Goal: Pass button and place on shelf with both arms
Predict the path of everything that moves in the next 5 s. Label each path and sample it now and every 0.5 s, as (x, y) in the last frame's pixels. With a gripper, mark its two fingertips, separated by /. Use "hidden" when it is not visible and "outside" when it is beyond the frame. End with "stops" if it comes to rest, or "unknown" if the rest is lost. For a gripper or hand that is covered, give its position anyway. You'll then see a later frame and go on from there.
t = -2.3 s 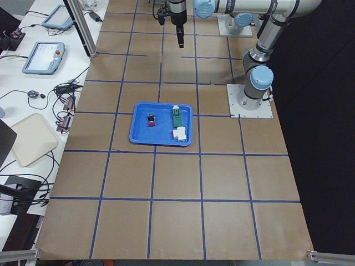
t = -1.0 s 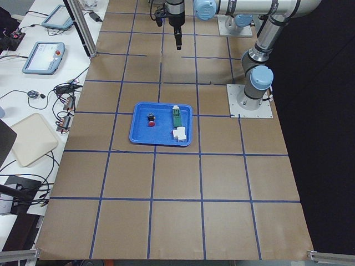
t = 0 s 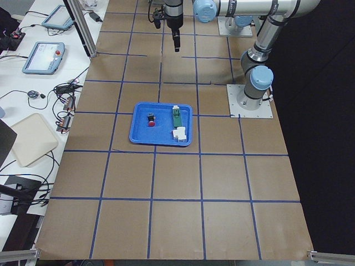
robot's left gripper: (177, 52)/(175, 41) (177, 52)/(176, 40) (176, 54)/(175, 43) (172, 68)/(166, 56) (168, 96)/(158, 84) (166, 121)/(153, 111) (161, 126)/(145, 119) (155, 125)/(139, 121) (153, 124)/(138, 123) (157, 123)/(141, 124) (158, 122)/(142, 125)

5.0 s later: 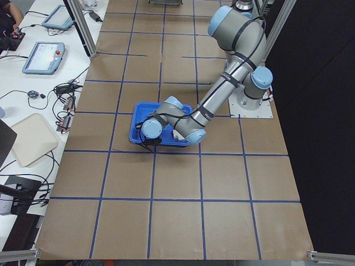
robot's left gripper: (157, 122)/(142, 124) (158, 123)/(143, 125) (159, 124)/(144, 125) (159, 124)/(144, 125) (159, 124)/(144, 125) (158, 124)/(145, 125) (155, 124)/(148, 124) (154, 120)/(147, 120) (153, 96)/(146, 95) (156, 64)/(149, 62) (164, 41)/(157, 40)

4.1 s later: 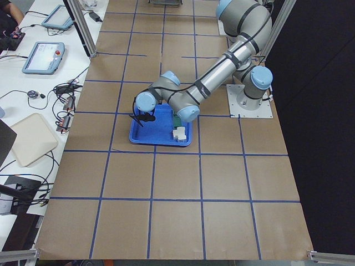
robot's left gripper: (153, 87)/(146, 86) (158, 56)/(151, 55) (166, 36)/(159, 35) (167, 25)/(160, 25) (170, 20)/(164, 19) (173, 14)/(167, 14) (175, 12)/(169, 12) stops
robot's right gripper: outside outside outside outside outside (177, 4)/(164, 4) (181, 3)/(168, 3) (182, 5)/(169, 5) (182, 6)/(168, 5) (178, 6)/(171, 6) (177, 6)/(171, 6)

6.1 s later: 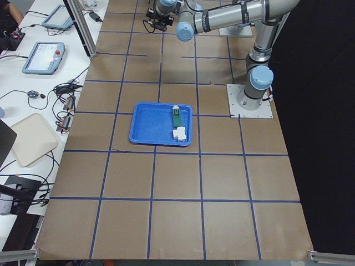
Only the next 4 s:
robot's left gripper: (165, 27)/(151, 22) (162, 54)/(149, 45) (169, 53)/(160, 43) (174, 52)/(168, 42) (177, 56)/(177, 45) (180, 53)/(181, 42) stops
robot's right gripper: (173, 0)/outside outside outside outside outside outside outside outside outside

